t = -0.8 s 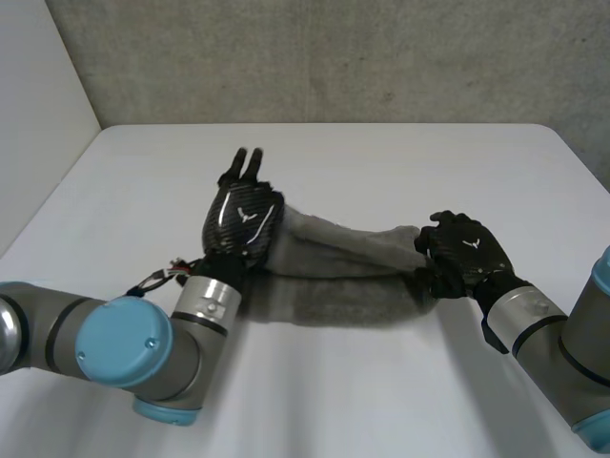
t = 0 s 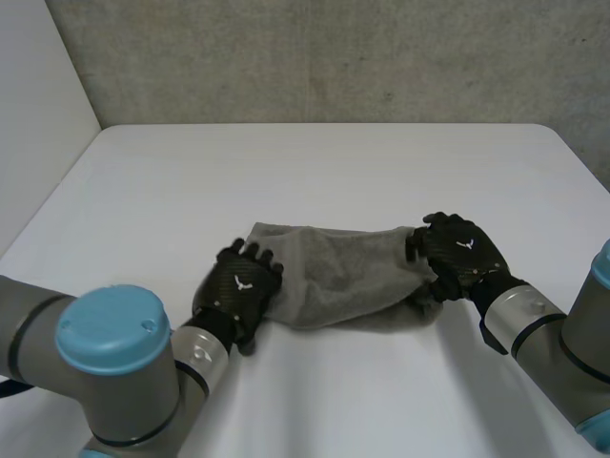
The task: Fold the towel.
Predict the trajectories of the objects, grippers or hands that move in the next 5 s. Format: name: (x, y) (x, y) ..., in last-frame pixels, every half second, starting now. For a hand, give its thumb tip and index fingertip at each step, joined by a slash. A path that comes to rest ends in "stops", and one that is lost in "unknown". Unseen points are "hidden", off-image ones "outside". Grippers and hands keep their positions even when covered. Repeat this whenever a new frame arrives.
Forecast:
gray towel: (334, 278) (330, 287) (330, 287) (330, 287) (330, 287) (330, 287) (330, 287) (329, 288) stops
left robot hand: (247, 350)/(278, 274) (224, 259)/(232, 173) (233, 305)/(238, 237) (218, 305)/(220, 260) (218, 297)/(221, 254) (217, 289)/(221, 249) (219, 287)/(223, 251) (222, 284)/(226, 258) (226, 278)/(230, 264) (228, 284)/(232, 270) (226, 291)/(230, 269)
right robot hand: (432, 291)/(410, 256) (429, 281)/(405, 187) (386, 262)/(367, 185) (367, 285)/(343, 209) (369, 290)/(344, 214) (372, 295)/(346, 219) (373, 300)/(347, 223) (374, 302)/(347, 226) stops

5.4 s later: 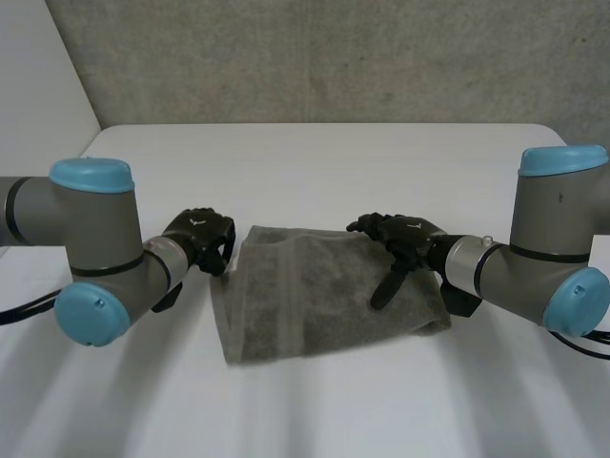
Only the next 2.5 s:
left robot hand: (218, 272)/(224, 264) (218, 276)/(224, 268) (218, 281)/(223, 271) (226, 296)/(231, 277) (220, 328)/(230, 276) (213, 301)/(221, 271)

